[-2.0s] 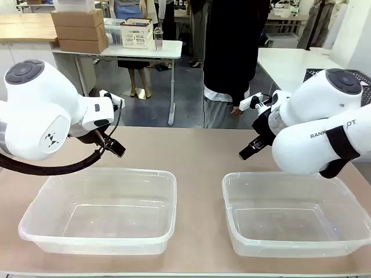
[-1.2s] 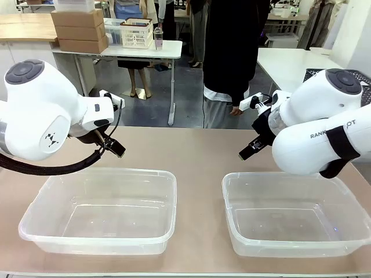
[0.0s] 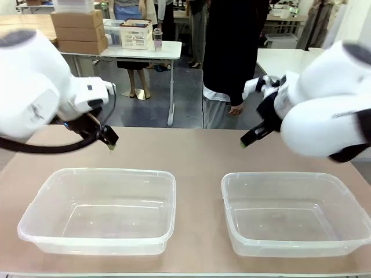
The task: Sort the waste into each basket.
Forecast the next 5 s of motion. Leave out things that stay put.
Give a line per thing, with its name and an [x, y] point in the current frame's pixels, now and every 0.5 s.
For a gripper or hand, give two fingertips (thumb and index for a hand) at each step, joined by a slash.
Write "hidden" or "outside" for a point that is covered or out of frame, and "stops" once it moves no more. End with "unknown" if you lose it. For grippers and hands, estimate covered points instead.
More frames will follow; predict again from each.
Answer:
dark gray lattice basket: hidden [340, 90] [341, 89] [343, 88] [326, 109] [310, 141] [312, 144] stops
crushed red can: hidden hidden hidden [340, 84] [324, 99] [303, 129] [304, 131] hidden hidden hidden hidden
crushed red can: hidden hidden hidden hidden hidden [277, 120] hidden hidden hidden hidden [318, 162]
crushed black can: hidden hidden hidden [356, 89] [333, 108] [298, 141] [300, 144] hidden hidden hidden hidden
hand on the left: [241, 110]/[238, 115] [242, 110]/[238, 114] [226, 115]/[222, 119] [206, 121]/[203, 125] [224, 115]/[221, 124] [272, 103]/[268, 122] [265, 112]/[261, 127] [273, 108]/[268, 122] [281, 104]/[274, 118] [288, 101]/[279, 115] outside
hand on the right: outside outside outside [325, 72]/[332, 70] [329, 86]/[339, 86] [323, 121]/[336, 119] [323, 122]/[339, 123] outside outside outside outside
robot's left gripper: [114, 148]/[91, 137] [96, 134]/[65, 123] [96, 124]/[72, 122] [21, 76]/[30, 108] [28, 84]/[35, 114] [35, 97]/[32, 122] outside [21, 162]/outside [40, 159]/[6, 161] [61, 168]/[26, 169] [66, 183]/[32, 183]
robot's right gripper: [263, 136]/[243, 147] [311, 110]/[280, 122] [315, 111]/[289, 110] outside outside [363, 116]/[354, 84] [223, 147]/[193, 135] [212, 167]/[181, 164] [196, 200]/[161, 197] [195, 211]/[162, 205] [196, 211]/[162, 205]

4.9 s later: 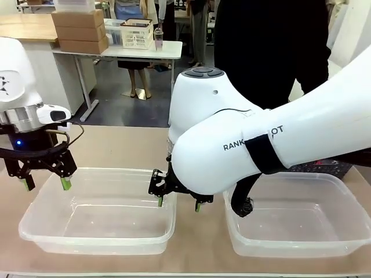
clear plastic bin: [101, 210] [101, 210] [101, 210] [102, 209] [111, 202] [124, 189] [135, 180] [141, 177] [199, 158] [221, 147] [210, 144]
crushed red can: hidden hidden hidden [318, 159] [314, 156] [308, 150] [302, 147] [299, 148] [309, 146] [322, 139] [306, 130]
crushed red can: [318, 162] [318, 162] [317, 162] [317, 162] [316, 161] [315, 159] [316, 159] [318, 162] [315, 158] [308, 148] [300, 147]
plastic bottle with blue cap and pink label: hidden hidden hidden hidden hidden hidden hidden [294, 145] [300, 148] [305, 148] [305, 148]
hand on the left: outside [292, 105]/[284, 118] [290, 104]/[284, 116] outside outside outside [299, 120]/[296, 131] [299, 110]/[292, 120] [294, 109]/[290, 120] [285, 105]/[281, 116] outside
hand on the right: outside outside outside outside outside outside [306, 141]/[324, 152] [292, 137]/[305, 152] [298, 141]/[309, 149] [319, 130]/[332, 136] [303, 123]/[311, 126]
robot's left gripper: [65, 188]/[32, 188] [61, 189]/[28, 186] [51, 199]/[31, 197] [48, 197]/[44, 197] [52, 196]/[50, 196] [60, 192]/[58, 192] [79, 151]/[77, 151] [80, 166]/[78, 167] [133, 148]/[131, 149] [159, 129]/[157, 130] [153, 130]/[151, 130]
robot's right gripper: [196, 211]/[162, 205] [196, 211]/[162, 205] [182, 217]/[176, 217] [178, 216]/[176, 216] [176, 215]/[174, 215] [188, 206]/[186, 206] [223, 180]/[221, 180] [223, 180]/[220, 180] [276, 158]/[274, 158] [285, 157]/[283, 157] [269, 153]/[267, 152]

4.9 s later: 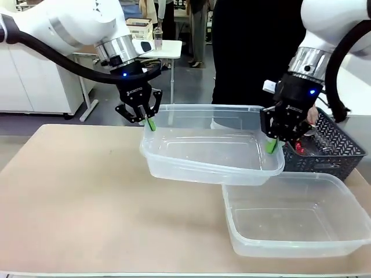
clear plastic bin: [212, 144] [202, 142] stops
crushed red can: [308, 130] [299, 133] [278, 108] [257, 83] [228, 91] [193, 121] [172, 139] stops
crushed red can: [301, 148] [294, 143] [289, 121] [283, 100] [277, 90] [272, 88] [256, 99] [225, 128] [200, 150] [197, 150] [194, 151]
crushed black can: hidden hidden hidden hidden hidden hidden hidden hidden hidden [212, 94] [221, 147]
hand on the left: outside outside outside [248, 69]/[259, 85] [248, 70]/[256, 87] [248, 72]/[251, 90] [246, 73]/[247, 91] [240, 72]/[241, 87] [229, 70]/[232, 86] [207, 69]/[210, 95] [209, 83]/[207, 93]
hand on the right: [304, 123]/[312, 126] [301, 125]/[307, 129] [284, 102]/[292, 109] [267, 79]/[278, 89] [265, 72]/[274, 83] [272, 76]/[278, 86] [277, 78]/[281, 89] [279, 78]/[282, 90] [276, 80]/[276, 93] [259, 89]/[253, 104] outside
robot's left gripper: [155, 129]/[153, 130] [146, 129]/[144, 130] [146, 132]/[145, 132] stops
robot's right gripper: [272, 154]/[270, 153] [259, 149]/[257, 148] stops

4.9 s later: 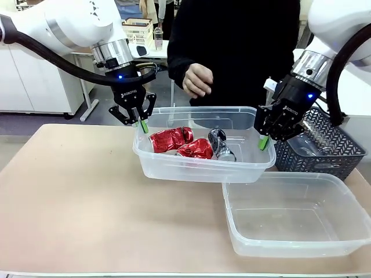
clear plastic bin: [204, 144] [204, 144] [204, 144] [195, 129] [188, 117] stops
crushed red can: [171, 139] [171, 139] [171, 139] [165, 126] [162, 114] stops
crushed red can: [194, 151] [195, 152] [195, 153] [188, 138] [183, 126] stops
crushed black can: [221, 147] [220, 149] [220, 151] [211, 138] [205, 126] stops
hand on the left: [212, 81]/[210, 92] [197, 91]/[195, 98] outside [148, 86]/[152, 108] [149, 85]/[152, 107] [150, 86]/[153, 106] stops
hand on the right: outside [277, 79]/[278, 93] [257, 83]/[258, 101] [233, 87]/[229, 111] [224, 87]/[217, 112] stops
robot's left gripper: [146, 132]/[145, 133] [146, 132]/[145, 133] [146, 132]/[145, 133] [142, 124]/[140, 125] [140, 106]/[138, 106] [141, 106]/[139, 107] [141, 106]/[139, 107] [152, 100]/[131, 106] [151, 96]/[130, 102] [151, 96]/[126, 103] [151, 96]/[126, 104]
robot's right gripper: [261, 151]/[260, 150] [261, 151]/[260, 150] [261, 151]/[260, 150] [250, 142]/[248, 141] [235, 120]/[234, 119] [236, 120]/[234, 119] [236, 120]/[234, 119] [246, 119]/[228, 109] [247, 119]/[228, 108] [251, 114]/[229, 101] [251, 115]/[229, 103]

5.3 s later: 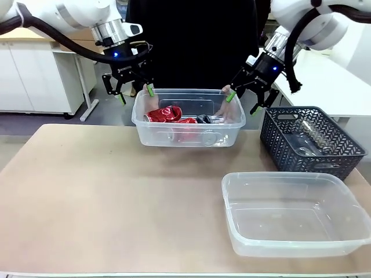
clear plastic bin: [188, 118] [179, 117] [164, 110] [125, 104] [45, 138] [47, 139] stops
clear plastic bin: [296, 214] [296, 214] [296, 214] [296, 214] [296, 214] [296, 214] [296, 214] [296, 214] [297, 214] [300, 213] [303, 213]
crushed red can: [163, 115] [157, 115] [144, 108] [121, 99] [61, 125] [67, 129] stops
crushed red can: [184, 127] [177, 126] [158, 118] [120, 113] [42, 137] [40, 140] stops
crushed black can: [206, 127] [198, 126] [179, 119] [135, 115] [38, 147] [38, 151] stops
clear plastic bottle: [317, 137] [317, 137] [317, 137] [317, 137] [317, 137] [317, 137] [317, 137] [317, 137] [319, 141] [323, 147] [323, 149]
hand on the left: [151, 87]/[155, 108] [143, 87]/[149, 107] [131, 83]/[138, 104] outside outside outside outside [210, 94]/[209, 103] [287, 103]/[287, 113] [305, 128]/[294, 138] [303, 137]/[290, 141]
hand on the right: [224, 89]/[217, 114] [216, 89]/[210, 113] [200, 84]/[197, 110] [187, 82]/[188, 110] [201, 104]/[209, 112] [213, 100]/[218, 107] [218, 96]/[221, 103] [283, 104]/[300, 110] [299, 129]/[321, 138] [303, 129]/[312, 140] [311, 148]/[323, 155]
robot's left gripper: [152, 96]/[126, 103] [136, 79]/[103, 87] [125, 126]/[89, 129] [131, 123]/[96, 128] [215, 200]/[178, 208] [228, 197]/[192, 205] [244, 195]/[209, 202] [248, 209]/[214, 213] [242, 216]/[226, 217] [236, 216]/[233, 216] [238, 215]/[236, 215]
robot's right gripper: [251, 115]/[229, 102] [298, 106]/[269, 94] [365, 145]/[327, 141] outside/[334, 142] outside outside outside/[366, 199] outside/[351, 213] [369, 219]/[351, 217] [362, 213]/[349, 211] [354, 211]/[352, 211]

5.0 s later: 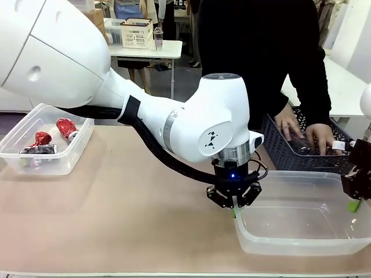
clear plastic bin: [303, 213] [301, 202] [250, 166] [201, 148] stops
clear plastic bottle: [323, 149] [321, 149] hidden [319, 150] [318, 147] [314, 137] [275, 100] [234, 103] [193, 132] [174, 146] [167, 150]
plastic bottle with blue cap and pink label: [300, 144] [297, 143] hidden [302, 145] [297, 143] [295, 142] [295, 142] [284, 122] [265, 90] [212, 58] [203, 118]
hand on the left: [303, 137]/[290, 141] [304, 131]/[299, 138] [297, 123]/[291, 133] [309, 140]/[310, 149] [302, 133]/[291, 137] [289, 125]/[286, 134] [268, 97]/[265, 109] [253, 77]/[253, 92] [244, 61]/[247, 81] [223, 54]/[219, 77] [233, 70]/[234, 87]
hand on the right: [311, 148]/[323, 155] [307, 147]/[320, 154] [304, 125]/[313, 136] [306, 137]/[319, 146] [311, 139]/[336, 151] [307, 137]/[335, 147] [297, 127]/[317, 141] [285, 108]/[298, 123] [271, 82]/[278, 97] outside outside
robot's left gripper: [238, 215]/[236, 215] [234, 205]/[232, 205] [171, 159]/[169, 159] [124, 146]/[123, 146] [134, 151]/[132, 151] [130, 150]/[129, 150] stops
robot's right gripper: [354, 211]/[352, 211] [361, 207]/[359, 207] [324, 177]/[322, 177] [271, 149]/[270, 149] [267, 145]/[265, 145] stops

